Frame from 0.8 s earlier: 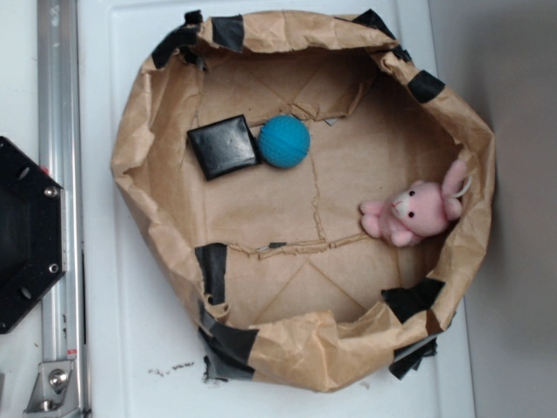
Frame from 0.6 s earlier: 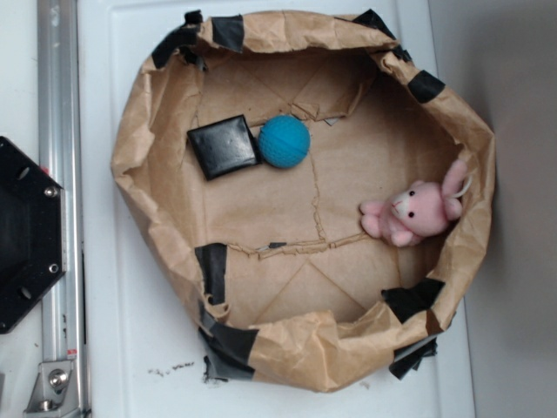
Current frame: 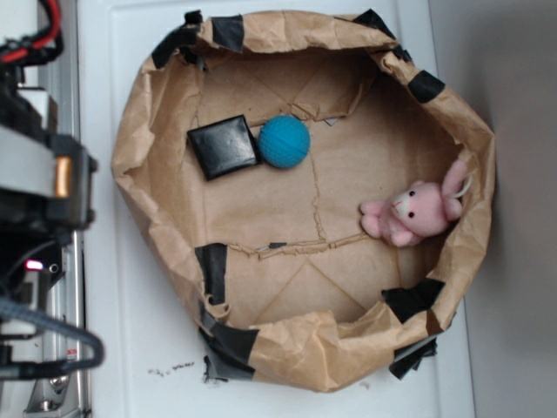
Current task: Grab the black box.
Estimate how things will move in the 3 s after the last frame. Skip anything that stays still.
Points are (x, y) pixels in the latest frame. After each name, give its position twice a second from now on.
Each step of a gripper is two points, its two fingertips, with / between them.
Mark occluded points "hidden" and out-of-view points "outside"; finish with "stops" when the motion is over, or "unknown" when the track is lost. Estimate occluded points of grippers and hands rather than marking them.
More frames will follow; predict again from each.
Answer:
black robot gripper: (30, 322)/(30, 109) (56, 311)/(52, 102) (179, 256)/(171, 83) (255, 221)/(250, 87) (244, 197)/(236, 90) stops

